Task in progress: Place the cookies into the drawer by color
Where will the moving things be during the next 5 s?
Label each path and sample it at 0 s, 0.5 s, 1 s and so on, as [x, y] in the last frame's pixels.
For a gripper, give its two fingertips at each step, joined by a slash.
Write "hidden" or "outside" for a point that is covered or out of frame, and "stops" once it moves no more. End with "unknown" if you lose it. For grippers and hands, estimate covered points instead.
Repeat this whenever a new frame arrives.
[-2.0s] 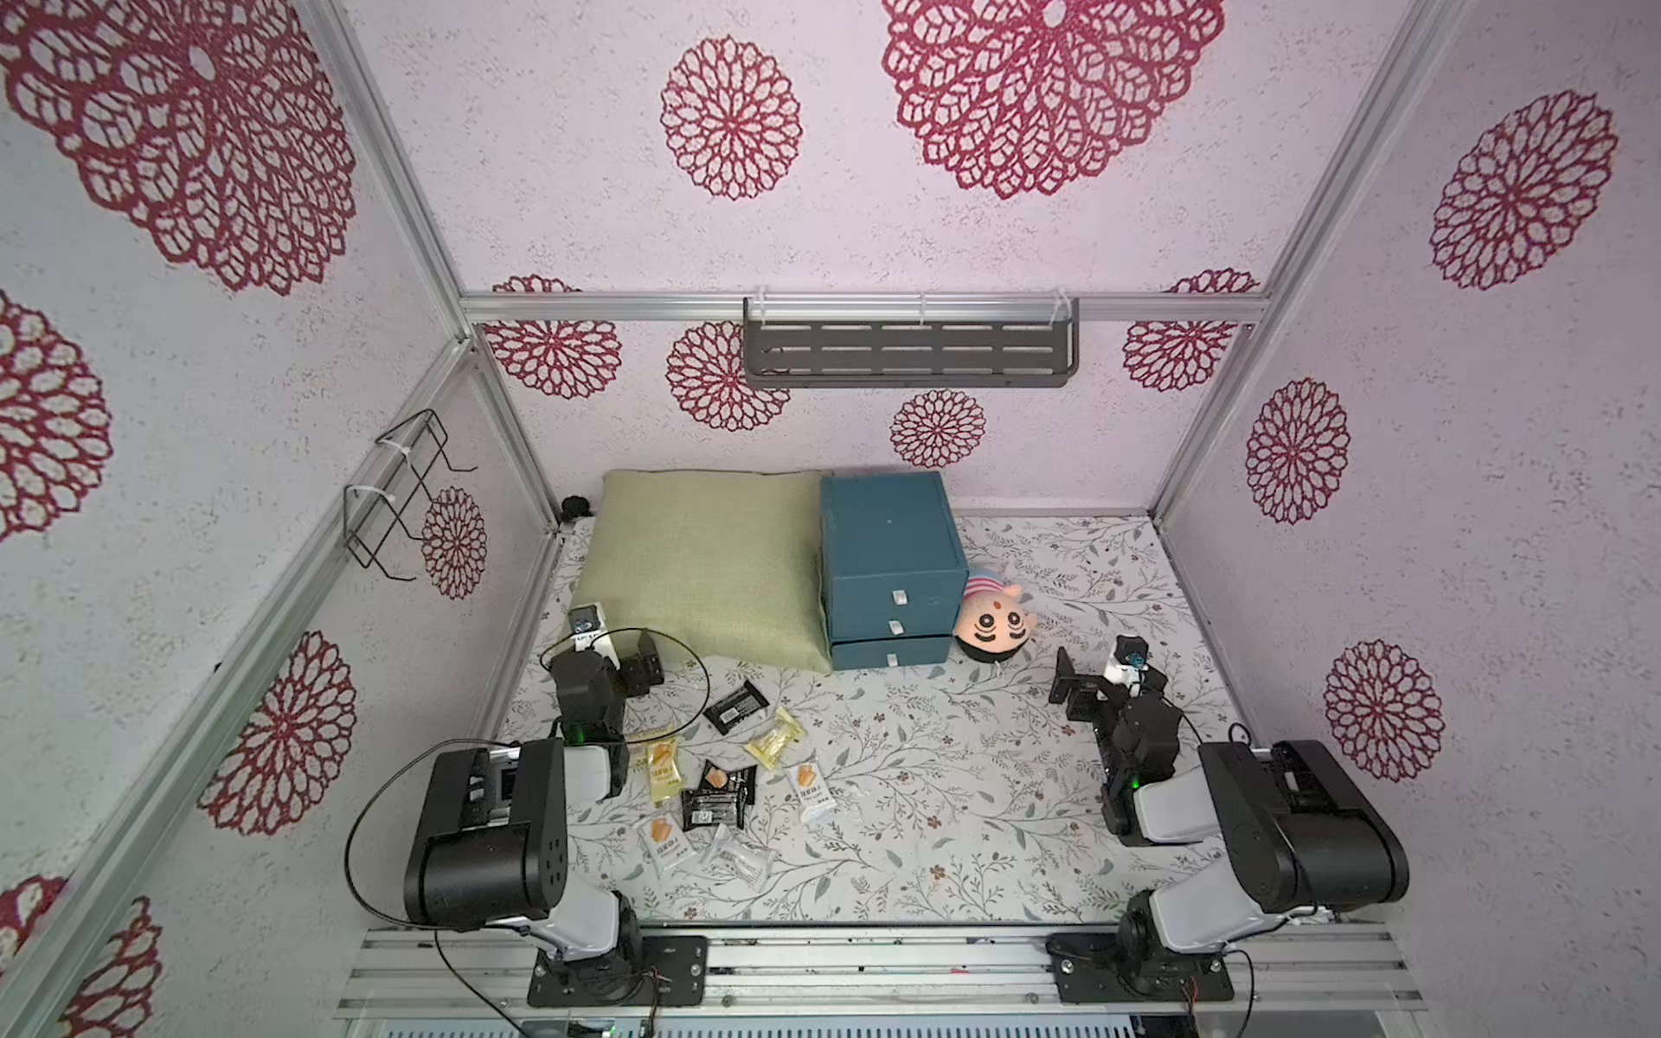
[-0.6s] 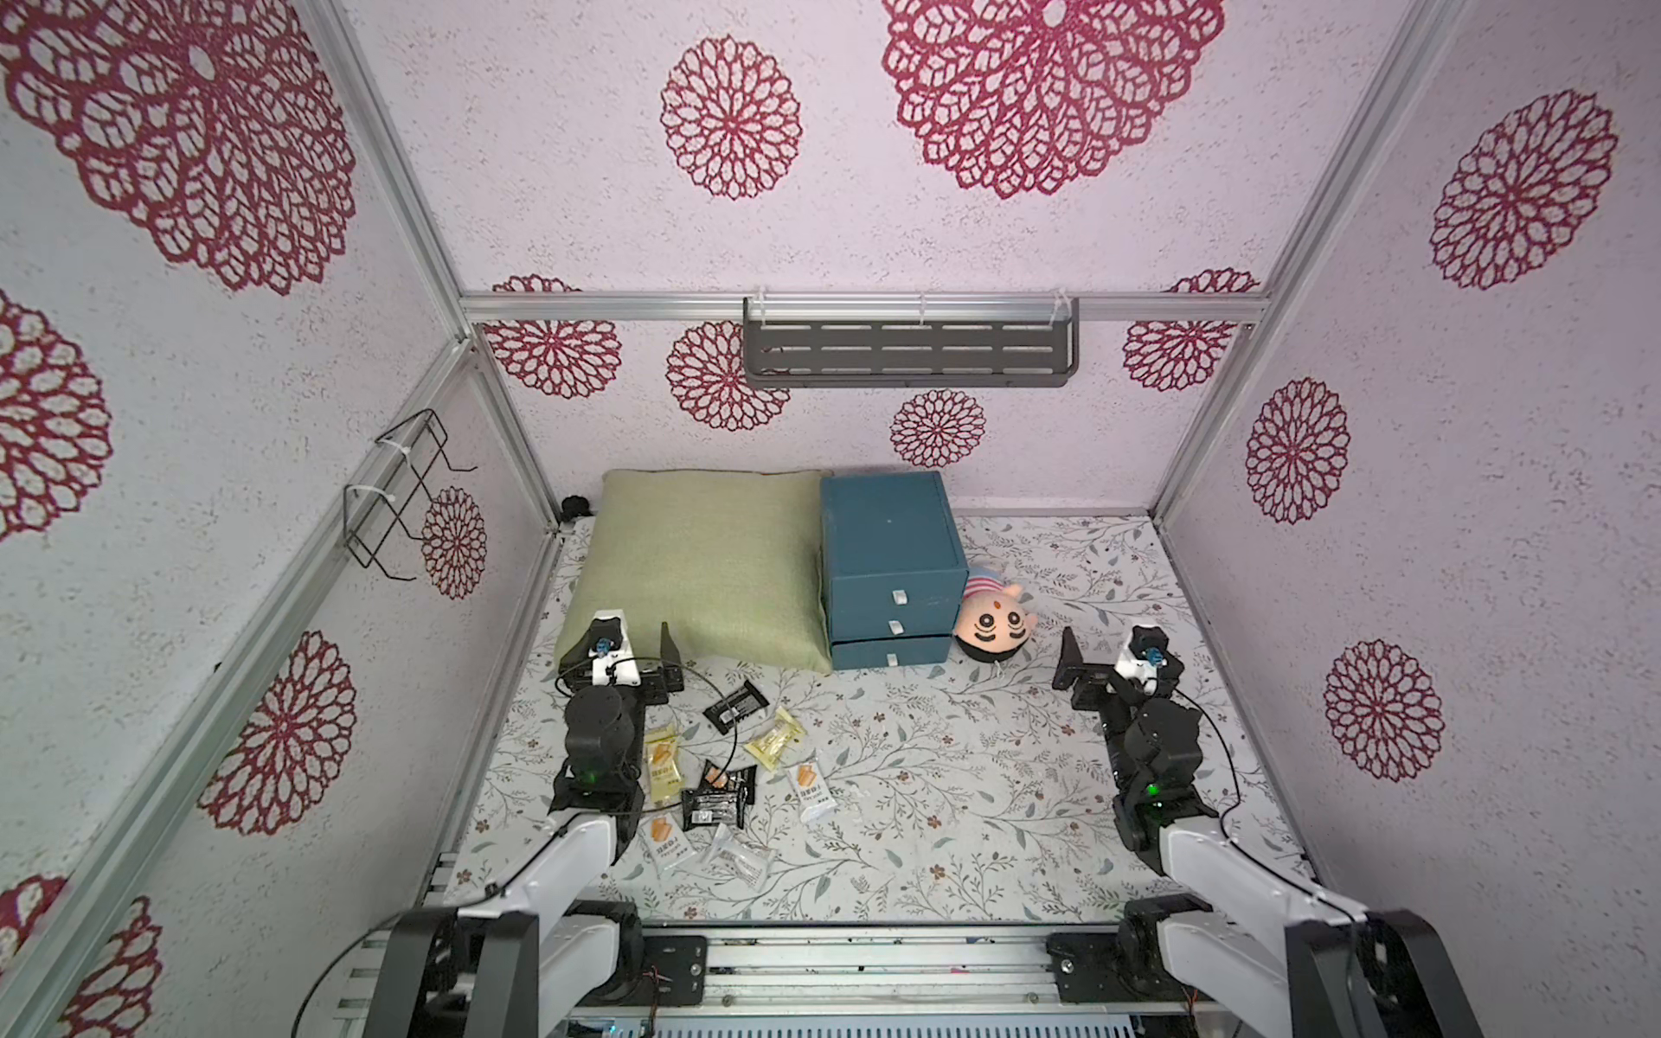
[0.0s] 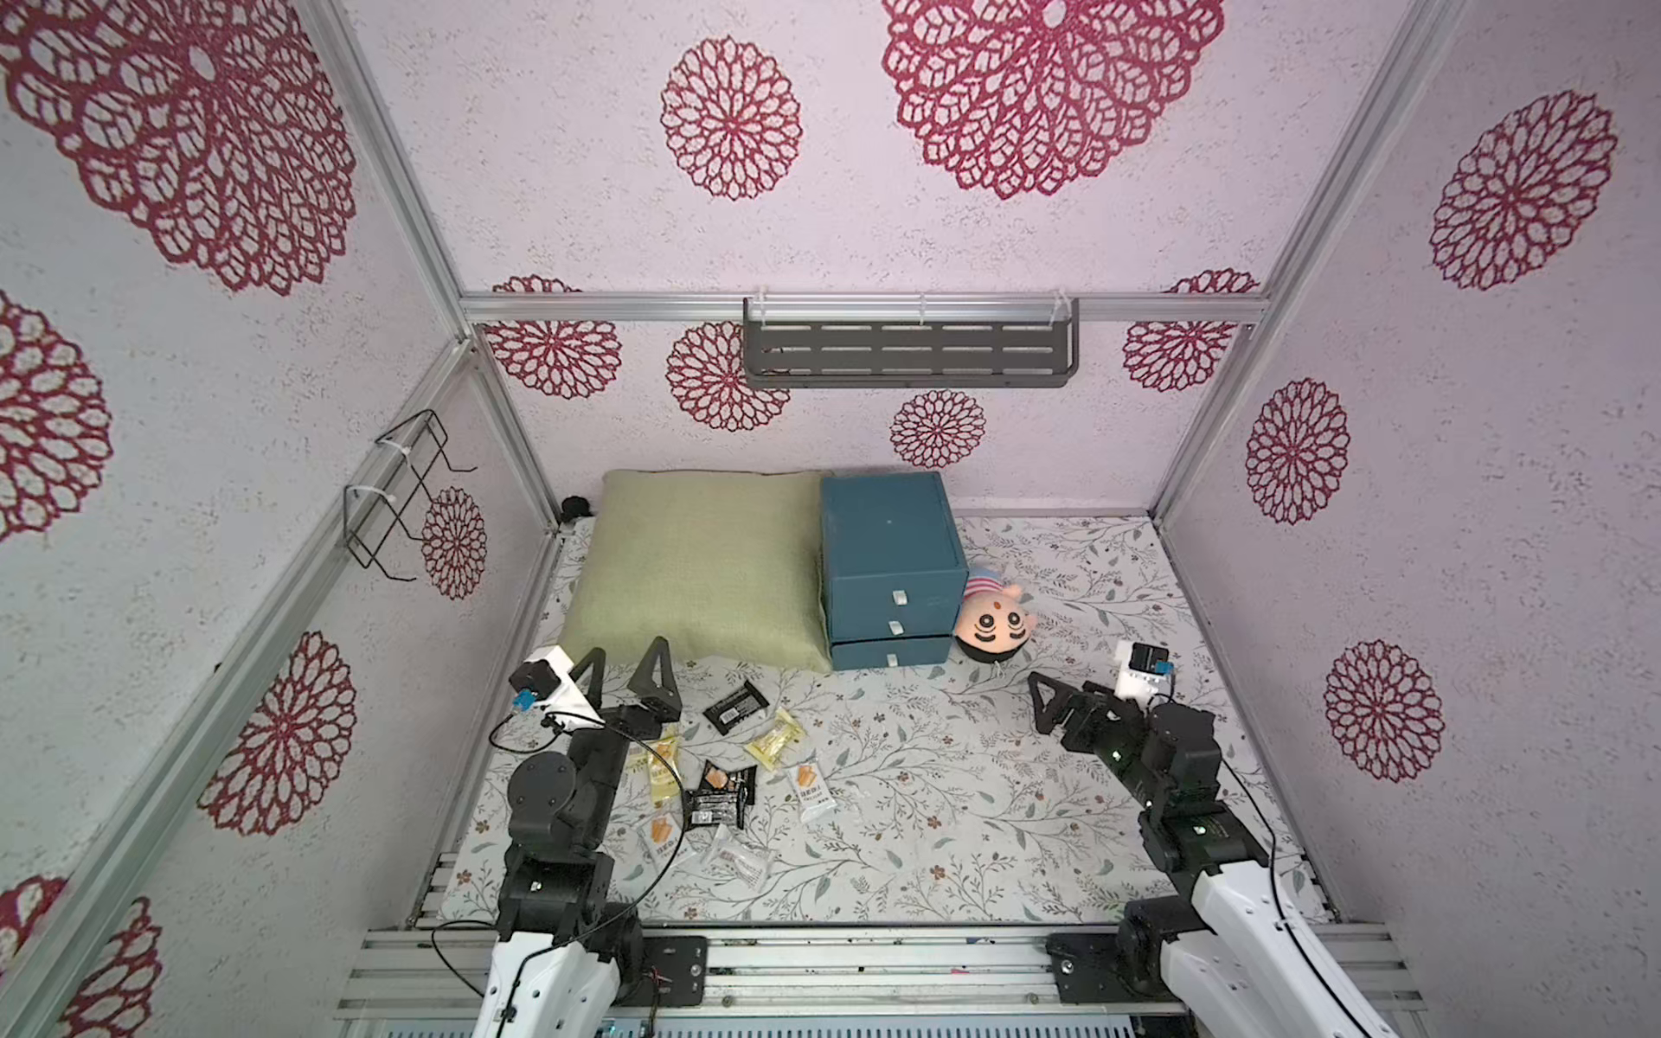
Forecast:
teal drawer: [898, 592] [898, 592] [898, 592] [898, 592] [898, 592] [899, 594] [901, 608] [904, 622] [908, 634] stops
robot's left gripper: [604, 651]/[666, 640] [634, 681]/[684, 660] [702, 675]/[753, 666] [717, 670]/[769, 666] [712, 664]/[766, 663] [712, 664]/[766, 663] [712, 664]/[767, 664] [708, 664]/[764, 663] [707, 664]/[764, 663] [698, 670]/[755, 665] [661, 708]/[711, 678]
robot's right gripper: [1030, 677]/[1082, 685] [977, 686]/[1015, 697] [929, 637]/[955, 644] [897, 601]/[913, 608] [893, 598]/[902, 603] [895, 596]/[898, 598] [903, 627]/[906, 628] [904, 674]/[907, 675] [910, 694]/[913, 695] [896, 697]/[945, 699] [893, 780]/[945, 756]

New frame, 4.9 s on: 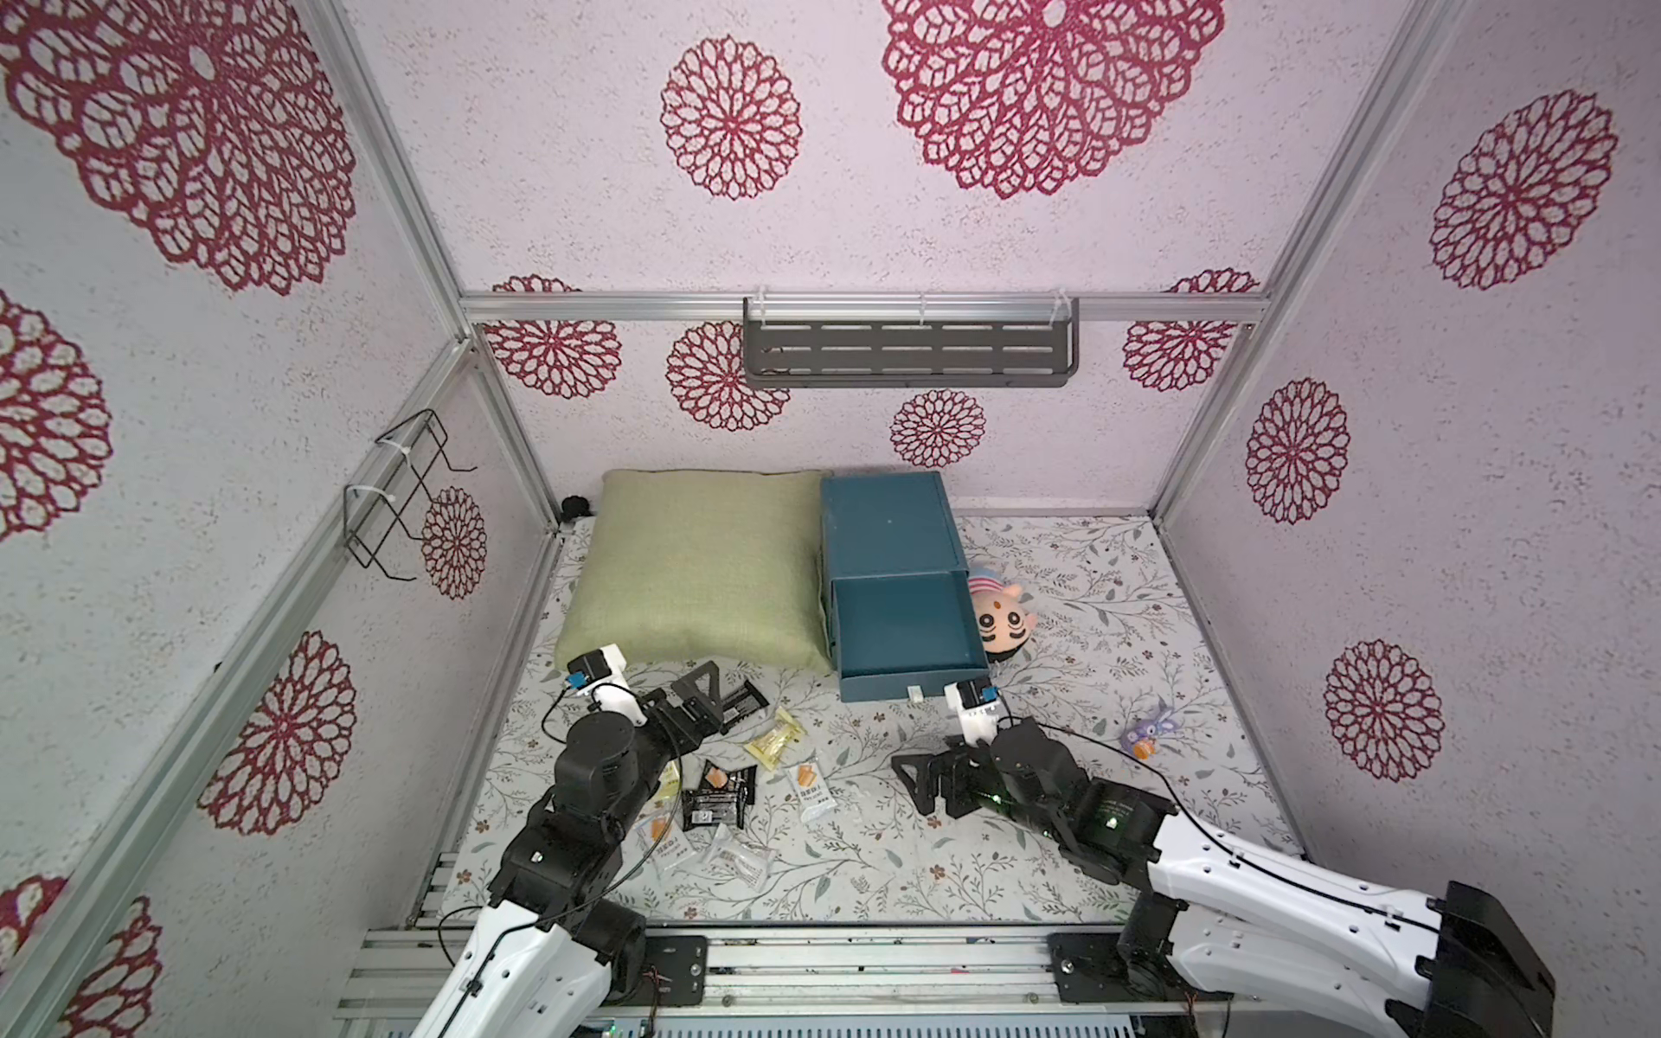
robot's left gripper: [665, 694]/[716, 667] [655, 743]/[703, 705] [657, 777]/[705, 736] stops
robot's right gripper: [893, 764]/[946, 743] [879, 801]/[934, 772] [816, 817]/[875, 780] [787, 811]/[831, 783] [787, 805]/[822, 786] [795, 802]/[824, 786] [789, 784]/[817, 768] [777, 806]/[823, 776] [788, 802]/[821, 782] [794, 798]/[821, 782] [782, 759]/[809, 745]

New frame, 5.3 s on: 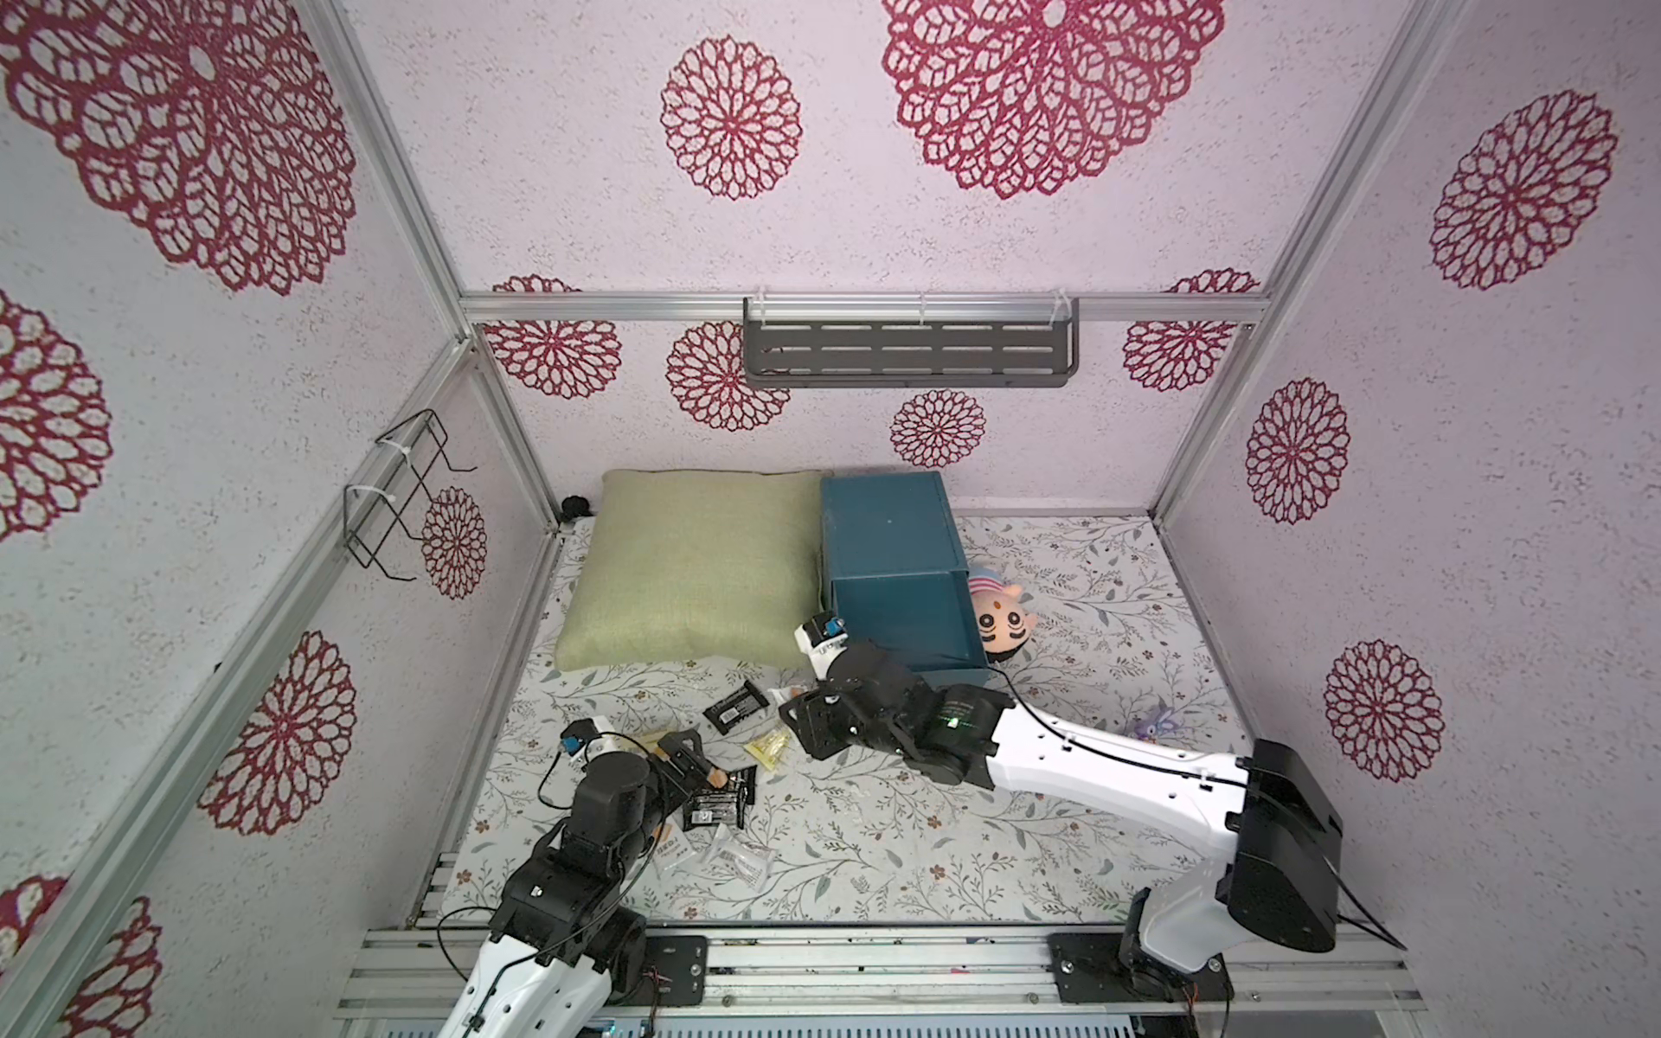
white cookie packet: [792, 708] [882, 607] [911, 638] stops
robot's left gripper: [652, 778]/[698, 736] [662, 777]/[708, 736] [680, 772]/[727, 731] [684, 784]/[739, 742] [674, 833]/[726, 786] [704, 857]/[753, 814] [712, 872]/[755, 833] [734, 864]/[763, 840] [759, 840]/[778, 825] [770, 800]/[790, 786] [771, 720]/[793, 706]
robot's right gripper: [783, 709]/[809, 698] [873, 597]/[898, 594] [893, 613]/[929, 608] [903, 603]/[963, 588] [960, 669]/[1021, 651] [967, 686]/[1027, 674] [962, 685]/[1022, 675] [962, 687]/[1022, 677] [961, 697]/[1020, 687] [965, 720]/[1022, 713] [959, 729]/[1014, 723]

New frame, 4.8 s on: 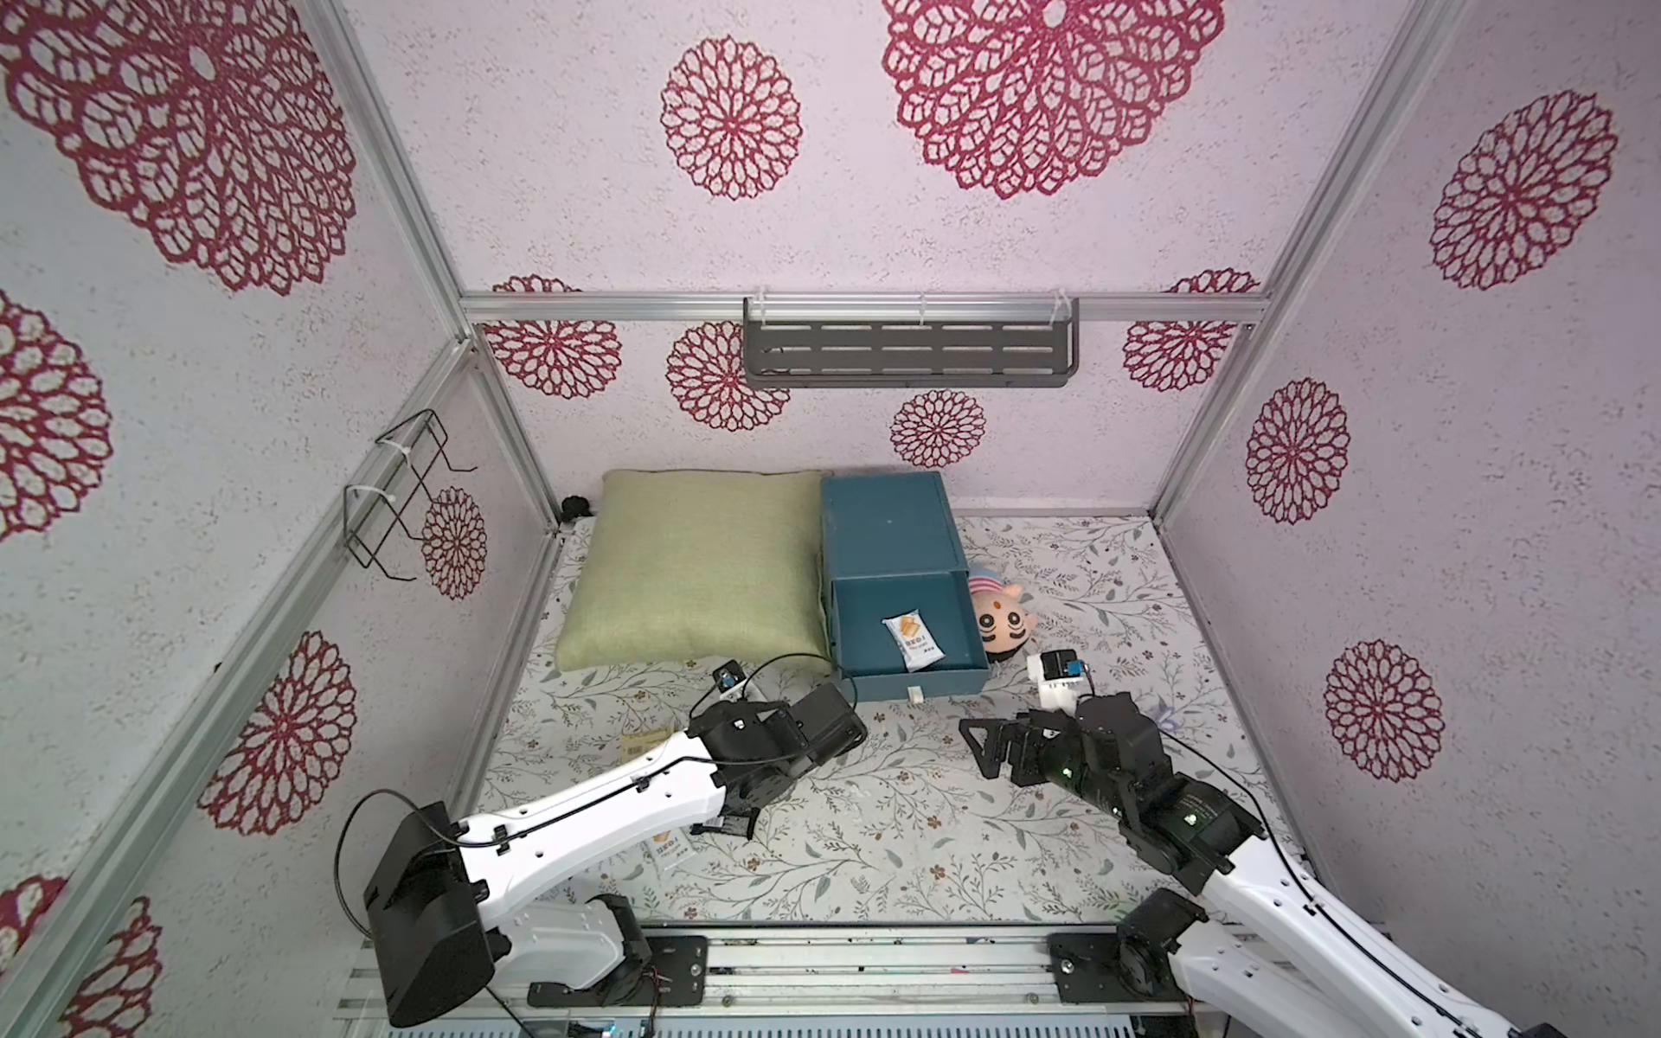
white cookie packet: hidden [830, 664] [830, 675] [867, 778] [867, 778] [867, 778] hidden hidden [836, 755] [836, 706] [885, 663]
robot's left gripper: [771, 753]/[792, 739] [789, 656]/[813, 642] [840, 603]/[866, 592] [732, 660]/[784, 629] [693, 734]/[750, 693] [689, 739]/[744, 698] [685, 741]/[739, 699] [683, 741]/[737, 698] [674, 743]/[728, 699] [664, 750]/[717, 706] [668, 764]/[719, 718]
robot's right gripper: [961, 725]/[1016, 719] [954, 736]/[1007, 730] [949, 738]/[1000, 733] [940, 755]/[987, 743] [893, 812]/[942, 783] [858, 810]/[915, 775] [834, 797]/[884, 770] [848, 795]/[875, 779] [835, 785]/[860, 767] [822, 745]/[846, 725] [889, 662]/[916, 652]

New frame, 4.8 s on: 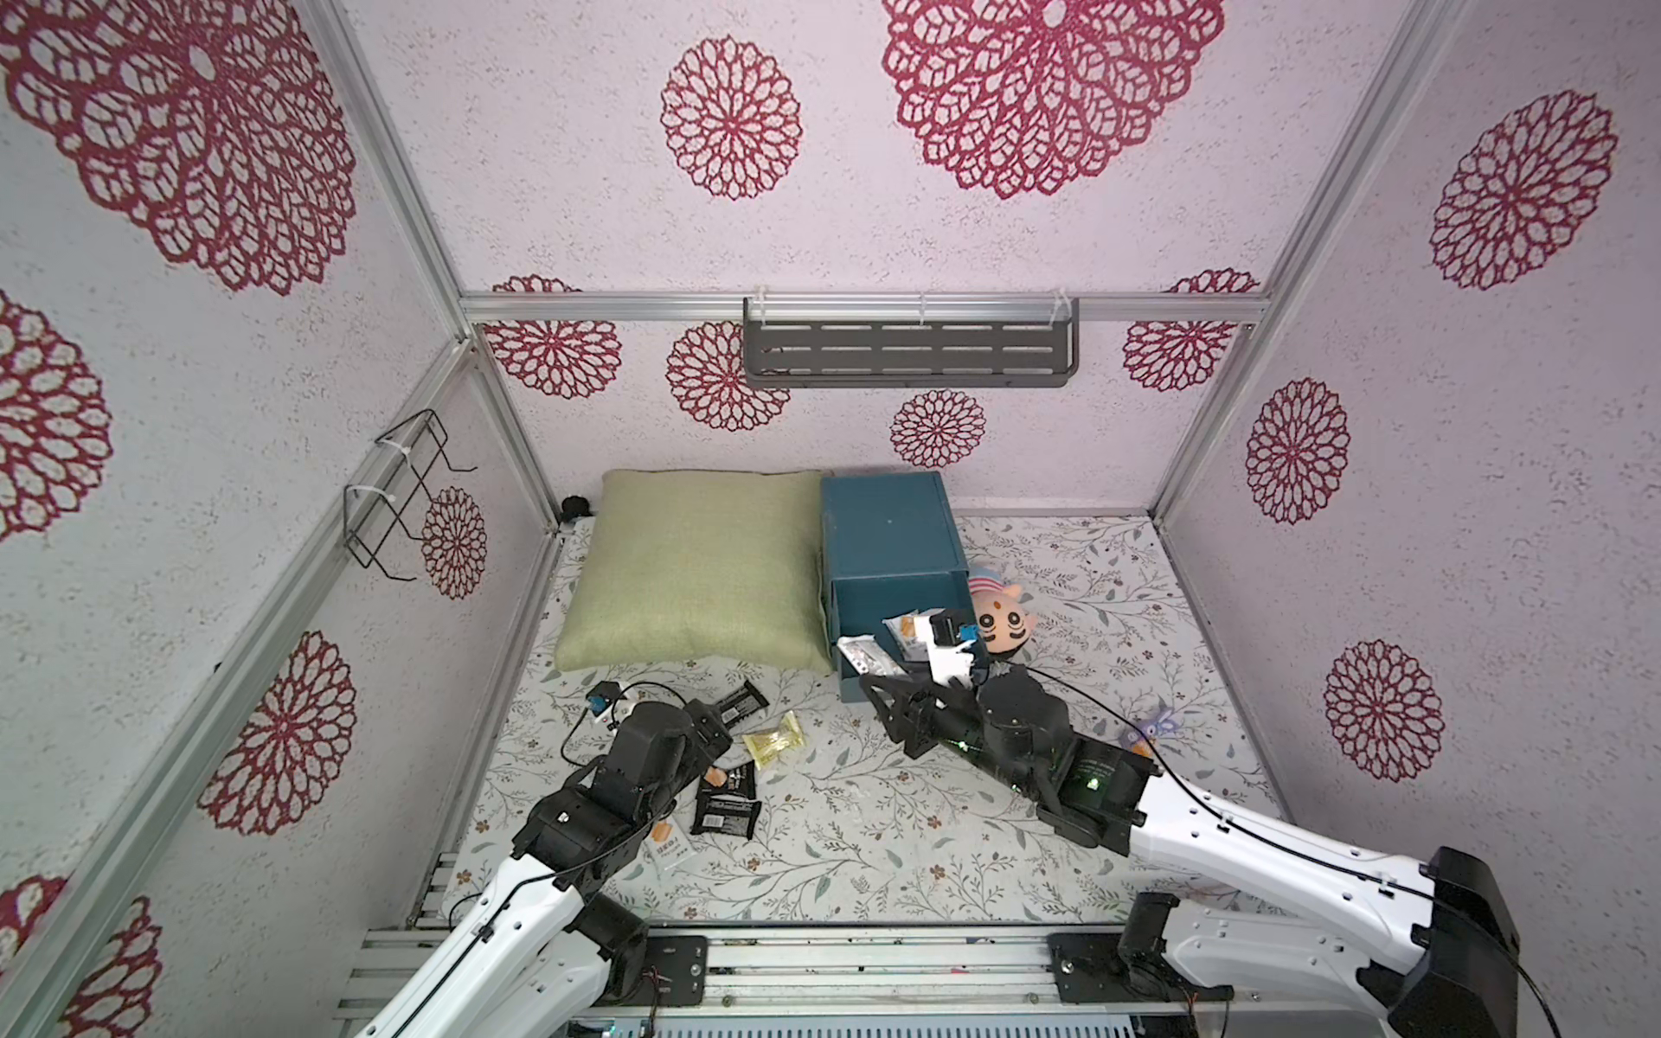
white cookie packet: [867, 657] [921, 675] [922, 639] stops
white cookie packet: [662, 836] [662, 836] [662, 836] hidden hidden hidden hidden hidden hidden [717, 789] [760, 718]
robot's left gripper: [665, 757]/[716, 712] [677, 772]/[726, 726] [653, 812]/[700, 756] [633, 848]/[676, 795] [650, 844]/[691, 803] [648, 847]/[689, 804] [643, 857]/[684, 813] [655, 847]/[683, 819] [664, 836]/[688, 812] [691, 777]/[714, 754] [742, 695]/[767, 675]
robot's right gripper: [862, 679]/[888, 666] [909, 643]/[954, 632] [901, 658]/[944, 638] [879, 754]/[916, 718] [887, 758]/[925, 724] [891, 764]/[929, 731] [893, 761]/[931, 729] [896, 760]/[935, 730] [898, 763]/[937, 734] [903, 768]/[946, 740] [911, 792]/[954, 766]

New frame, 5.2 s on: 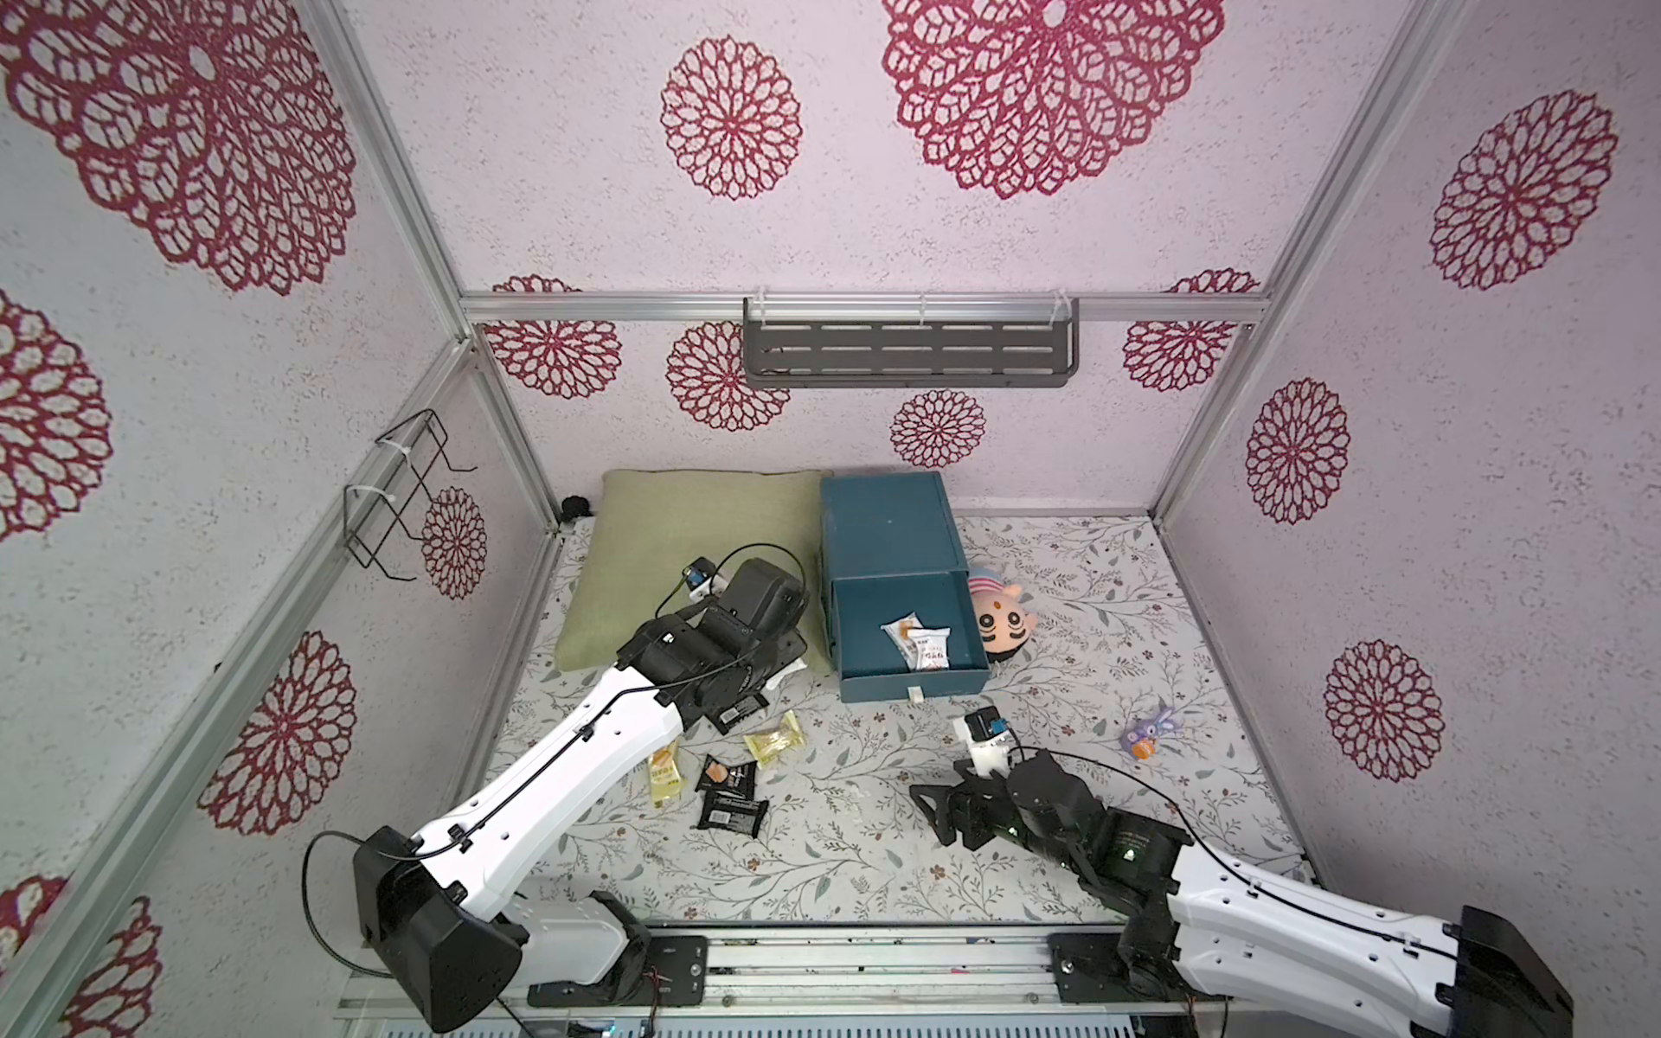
teal drawer: [908, 636] [908, 636] [908, 636] [908, 636] [908, 636] [908, 636] [908, 636] [908, 636] [908, 636] [904, 620] [901, 602]
white cookie packet: [911, 638] [911, 638] [911, 638] [911, 638] [911, 638] [911, 638] [911, 638] [911, 638] [911, 638] [907, 616] [899, 592]
white cookie packet: [929, 646] [929, 646] [929, 646] [929, 646] [929, 646] [929, 646] [929, 646] [929, 646] [929, 646] [927, 620] [920, 593]
white cookie packet: [781, 675] [849, 643] [867, 651] [875, 654] [873, 652] [869, 649] [869, 649] [869, 649] [869, 649] [867, 623] [863, 593]
robot's left gripper: [761, 652]/[787, 632] [827, 613]/[856, 598] [852, 618]/[885, 605] [839, 621]/[896, 601] [785, 618]/[856, 596] [756, 631]/[819, 607] [787, 579]/[844, 553] [796, 578]/[847, 557] stops
robot's right gripper: [911, 792]/[954, 768] [907, 788]/[950, 764] [909, 791]/[951, 768] [910, 790]/[952, 768] [913, 792]/[964, 765] [921, 774]/[974, 750] [911, 737]/[966, 720] [913, 716]/[952, 705] [896, 710]/[932, 699] [885, 679]/[920, 672] [876, 639]/[909, 638]

